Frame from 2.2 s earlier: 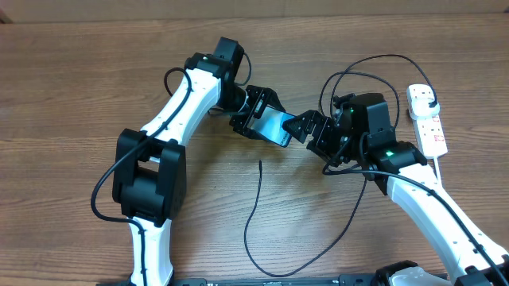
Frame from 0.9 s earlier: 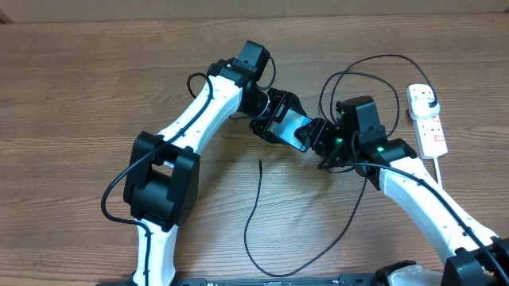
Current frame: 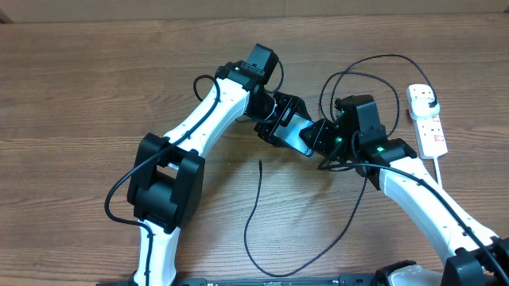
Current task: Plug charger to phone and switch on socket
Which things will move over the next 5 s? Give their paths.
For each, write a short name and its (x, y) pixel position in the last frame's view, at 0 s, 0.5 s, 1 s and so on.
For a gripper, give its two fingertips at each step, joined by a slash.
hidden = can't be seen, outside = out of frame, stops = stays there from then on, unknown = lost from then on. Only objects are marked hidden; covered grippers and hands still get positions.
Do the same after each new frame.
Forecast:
blue-screen smartphone: (295, 133) (298, 137) (298, 137) (298, 137) (298, 137) (301, 136) (310, 131) (314, 122) (309, 112) (315, 96) (315, 90)
robot's left gripper: (294, 144)/(308, 120) (296, 147)/(311, 122) (296, 147)/(311, 122) (296, 147)/(311, 122) (296, 147)/(311, 122) (293, 151)/(314, 117) (285, 143)/(307, 110) (271, 125)/(295, 90) (270, 113)/(295, 79) (275, 88)/(295, 54) (282, 99)/(298, 65)
robot's right gripper: (303, 135)/(311, 139) (303, 134)/(310, 138) (306, 136)/(308, 137) (306, 136)/(307, 137) (307, 136)/(307, 136) (308, 137)/(308, 137) (322, 131)/(322, 131) (322, 123)/(322, 123) (319, 114)/(319, 114) (327, 101)/(327, 101) (326, 93)/(326, 93)

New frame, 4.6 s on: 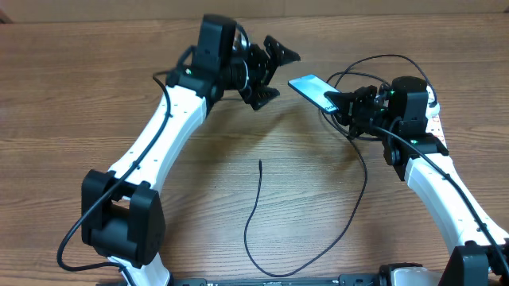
blue-screen smartphone: (317, 93) (314, 89) (313, 91) (307, 90) (307, 91) (305, 96) (305, 98) stops
robot's left gripper: (279, 92)/(297, 58) (284, 99)/(300, 66) (293, 104)/(308, 70) (291, 103)/(304, 66) (293, 106)/(305, 69) (294, 103)/(302, 74) (295, 99)/(301, 78) (296, 95)/(300, 83) (297, 92)/(299, 85) stops
robot's right gripper: (327, 97)/(327, 97) (325, 93)/(325, 93) (321, 94)/(321, 94) (314, 93)/(314, 93) (312, 94)/(312, 94) (309, 98)/(309, 98) (309, 99)/(309, 99) (308, 99)/(308, 100) (308, 100)/(308, 100) (308, 100)/(308, 100) (309, 94)/(308, 102)

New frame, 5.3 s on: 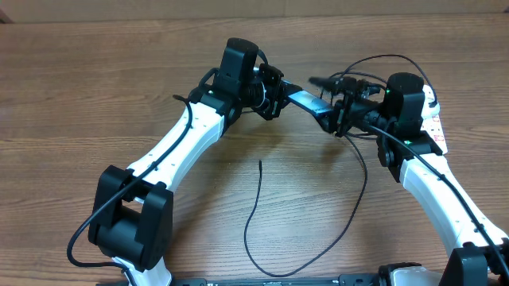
blue-screen smartphone: (307, 102) (301, 97) (294, 95) (291, 99) (289, 100) (288, 100) (284, 98) (268, 89) (264, 86) (254, 81) (249, 78)
robot's left gripper: (298, 90)/(298, 90) (290, 87)/(290, 86) (287, 86)/(287, 85) (287, 89)/(287, 89) (288, 90)/(288, 89) (286, 89)/(287, 89) (284, 88)/(284, 87) (264, 78)/(265, 77) (261, 76)/(261, 75) (248, 71)/(248, 70) (243, 69)/(243, 68)
robot's right gripper: (310, 82)/(306, 106) (308, 77)/(305, 113) (303, 93)/(307, 125) (317, 91)/(321, 123) (337, 109)/(348, 140) (333, 139)/(352, 165) (311, 160)/(335, 174) (289, 173)/(320, 178) (260, 167)/(295, 167) (248, 176)/(284, 175) (244, 176)/(280, 174)

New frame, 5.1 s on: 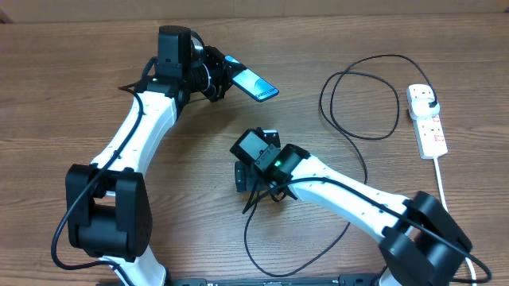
blue-screen smartphone: (248, 78) (246, 77) (244, 76) (243, 74) (242, 74) (242, 74) (242, 74) (242, 73) (243, 72) (245, 47) (237, 46)
robot's left gripper: (242, 69)/(242, 68) (237, 67)/(237, 66) (235, 66)/(236, 66) (234, 63)/(234, 63) (232, 63)/(232, 62) (232, 63)/(232, 62) (232, 63)/(232, 62) (232, 63)/(232, 62) (232, 61)/(233, 60) (235, 35)/(235, 35) (231, 35)/(231, 34)
robot's right gripper: (245, 178)/(280, 176) (244, 178)/(278, 176) (244, 179)/(277, 178) (244, 180)/(278, 178) (248, 176)/(274, 176) (259, 175)/(266, 175) (260, 170)/(268, 170) (265, 171)/(265, 171) (256, 179)/(256, 179) (241, 180)/(241, 180) (257, 136)/(257, 136)

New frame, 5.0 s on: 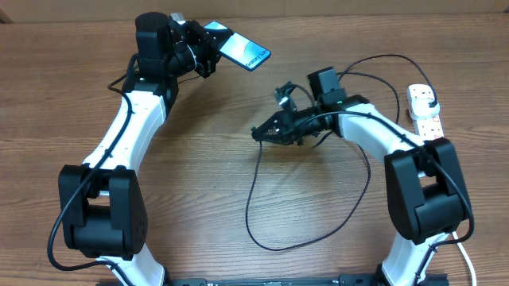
blue-screen smartphone: (237, 46) (244, 54) (240, 50) (236, 47) (230, 41) (228, 41) (219, 39) stops
black charger cable: (338, 146) (342, 143) (342, 139) (341, 136) (341, 133) (340, 133) (337, 132) stops
robot's left gripper: (231, 35)/(231, 34) (240, 41)/(240, 41) (242, 43)/(243, 42) (240, 29)/(241, 29) (228, 19)/(228, 18) (231, 23)/(231, 23) (223, 21)/(223, 21) (217, 21)/(217, 21) (219, 23)/(218, 23) stops
robot's right gripper: (257, 136)/(257, 136) (269, 127)/(269, 127) (266, 113)/(266, 113) (265, 99)/(265, 99) (265, 94)/(265, 94) (260, 91)/(260, 91) (252, 89)/(251, 89) (247, 87)/(247, 87) stops

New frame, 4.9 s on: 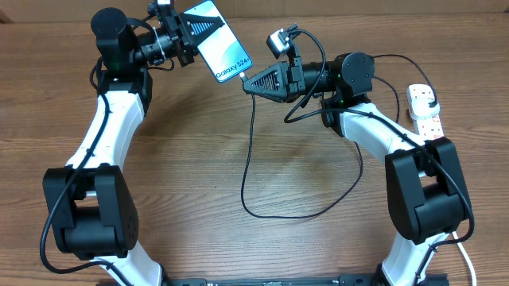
blue-screen smartphone: (218, 41) (221, 41) (223, 41) (224, 43) (226, 45) (218, 47) (210, 49) (215, 61) (229, 93) (244, 125) (255, 150)
black charger cable: (334, 131) (334, 131) (334, 131) (334, 132) (333, 132) (331, 133) (328, 134) (328, 137) (328, 145) (327, 154) (326, 160)
robot's left gripper: (220, 24)/(220, 23) (226, 23)/(226, 23) (226, 23)/(226, 23) (226, 24)/(226, 24) (232, 28)/(232, 28) (215, 30)/(215, 30) (214, 32)/(214, 31) (221, 46)/(221, 46) (243, 94)/(244, 93) (254, 126)/(254, 126) (265, 142)/(265, 142)
robot's right gripper: (246, 86)/(246, 86) (246, 86)/(246, 86) (246, 86)/(246, 86) (245, 86)/(245, 86) (245, 78)/(244, 85) (262, 65)/(258, 79) (276, 80)/(281, 110) (304, 128)/(326, 153) (329, 126)/(358, 147) stops

